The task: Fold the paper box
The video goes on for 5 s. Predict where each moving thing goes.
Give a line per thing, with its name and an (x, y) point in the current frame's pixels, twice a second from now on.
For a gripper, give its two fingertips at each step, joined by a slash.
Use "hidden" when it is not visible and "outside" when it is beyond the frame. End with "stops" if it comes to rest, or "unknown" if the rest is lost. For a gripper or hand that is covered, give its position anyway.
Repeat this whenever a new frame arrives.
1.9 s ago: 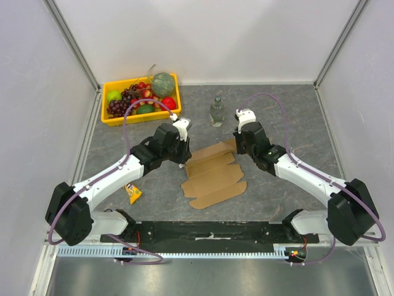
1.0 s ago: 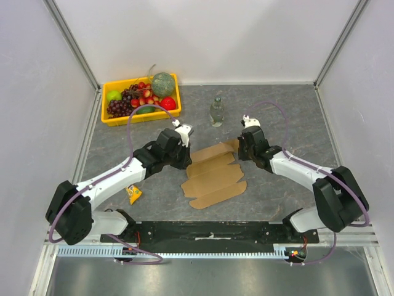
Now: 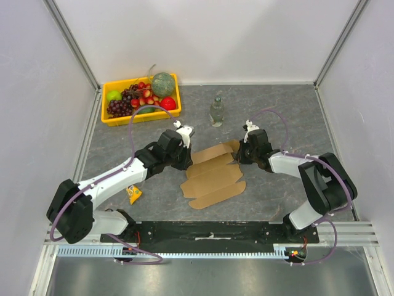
robot's left gripper: (191, 163)/(192, 163) (191, 164)/(191, 164) (191, 165)/(191, 165) (191, 165)/(191, 165) (191, 165)/(191, 165) (191, 165)/(191, 165) (191, 165)/(191, 165) (191, 165)/(191, 165) (184, 162)/(184, 162) stops
robot's right gripper: (235, 158)/(235, 158) (232, 159)/(232, 159) (225, 159)/(225, 159) (222, 161)/(222, 161) (221, 161)/(221, 161) (219, 159)/(219, 159) (217, 160)/(217, 160) (217, 161)/(217, 161) (217, 161)/(217, 161) (218, 161)/(218, 161) (228, 159)/(229, 159)

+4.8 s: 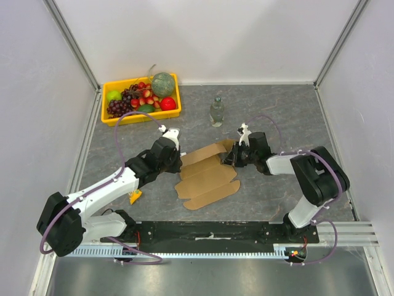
robot's right gripper: (223, 162)/(223, 162) (232, 150)/(233, 150) (227, 147)/(227, 147) (220, 152)/(220, 152) (221, 151)/(223, 150) (234, 139)/(242, 135) (236, 148)/(243, 143) (235, 150)/(239, 148) (233, 150)/(237, 147) (233, 148)/(236, 146) (231, 146)/(232, 145)

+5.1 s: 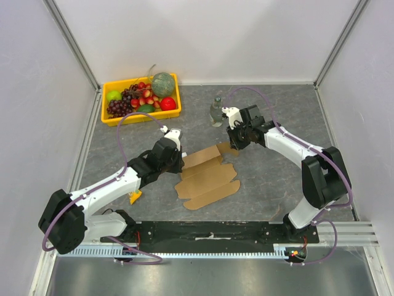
robot's left gripper: (183, 163)/(183, 163) (183, 163)/(183, 163) (183, 163)/(183, 163) (183, 163)/(183, 163) (184, 163)/(184, 163) (185, 163)/(185, 163) (186, 163)/(186, 163) (186, 163)/(186, 163) (185, 163)/(185, 163) (184, 162)/(184, 162) (189, 132)/(190, 132)
robot's right gripper: (231, 146)/(232, 146) (232, 147)/(232, 147) (230, 148)/(230, 148) (228, 151)/(228, 151) (224, 157)/(224, 157) (224, 162)/(229, 159) (228, 146)/(237, 141) (228, 160)/(238, 155) (221, 162)/(230, 157) stops

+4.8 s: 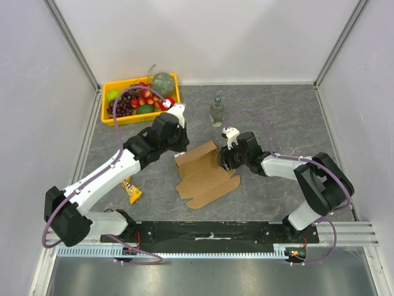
brown cardboard box: (205, 175) (204, 175) (204, 175) (204, 175) (205, 175) (214, 177) (220, 177) stops
robot's left gripper: (187, 141)/(188, 142) (196, 133)/(196, 133) (202, 139)/(202, 139) (205, 141)/(205, 141) (204, 146)/(204, 146) (204, 150)/(204, 150) (206, 154)/(206, 154) (206, 154)/(206, 154) (205, 154)/(205, 154) (192, 146)/(192, 146) (193, 141)/(203, 144)
robot's right gripper: (220, 164)/(228, 158) (220, 164)/(227, 159) (218, 162)/(225, 156) (215, 159)/(221, 153) (213, 158)/(219, 153) (213, 154)/(219, 150) (213, 153)/(217, 150) (213, 152)/(216, 150) (213, 152)/(216, 150) (216, 155)/(222, 151) (236, 161)/(247, 159)

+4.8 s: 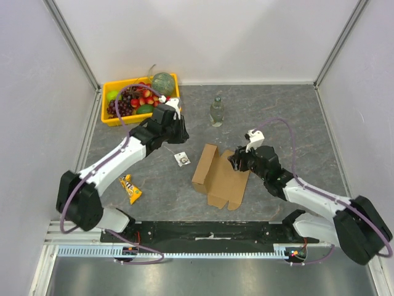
brown cardboard box: (220, 177) (221, 177) (222, 177) (222, 177) (222, 175) (223, 175) (224, 174) (225, 173) (228, 169) (235, 164) (237, 167)
robot's left gripper: (184, 137)/(188, 137) (202, 160)/(217, 169) (202, 162)/(213, 169) (204, 163)/(208, 167) (198, 161)/(198, 162) (194, 164)/(194, 164) (197, 167)/(197, 167) (198, 168)/(200, 169) (199, 159)/(209, 163) (172, 146)/(189, 146) (172, 158)/(187, 156)
robot's right gripper: (229, 157)/(238, 154) (249, 157)/(262, 160) (258, 153)/(272, 158) (259, 153)/(272, 158) (258, 154)/(271, 158) (253, 155)/(269, 160) (247, 166)/(259, 171) (243, 167)/(247, 169) (247, 162)/(247, 162) (250, 150)/(250, 150) (251, 155)/(251, 155)

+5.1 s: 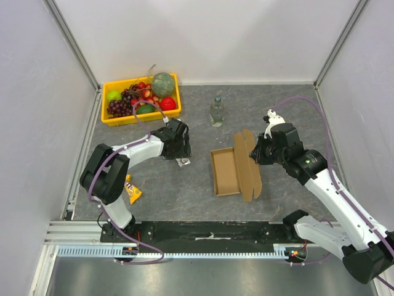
brown cardboard box: (237, 167) (237, 169) (236, 172) (236, 173) (235, 174) (235, 174) (234, 175) stops
small white sachet: (183, 160) (186, 160) (188, 160) (188, 157) (188, 155) (187, 155) (187, 155) (187, 155) (187, 157) (186, 155) (203, 167)
robot's left gripper: (173, 158)/(188, 156) (181, 157)/(188, 156) (185, 157)/(185, 157) (187, 151)/(187, 151) (183, 150)/(192, 150) (181, 145)/(197, 146) (178, 152)/(191, 153) (180, 154)/(189, 155) (185, 155)/(188, 156) (185, 155)/(185, 155) (212, 159)/(212, 159)
robot's right gripper: (251, 155)/(251, 155) (251, 156)/(251, 156) (250, 159)/(250, 159) (250, 160)/(250, 160) (249, 161)/(249, 161) stops

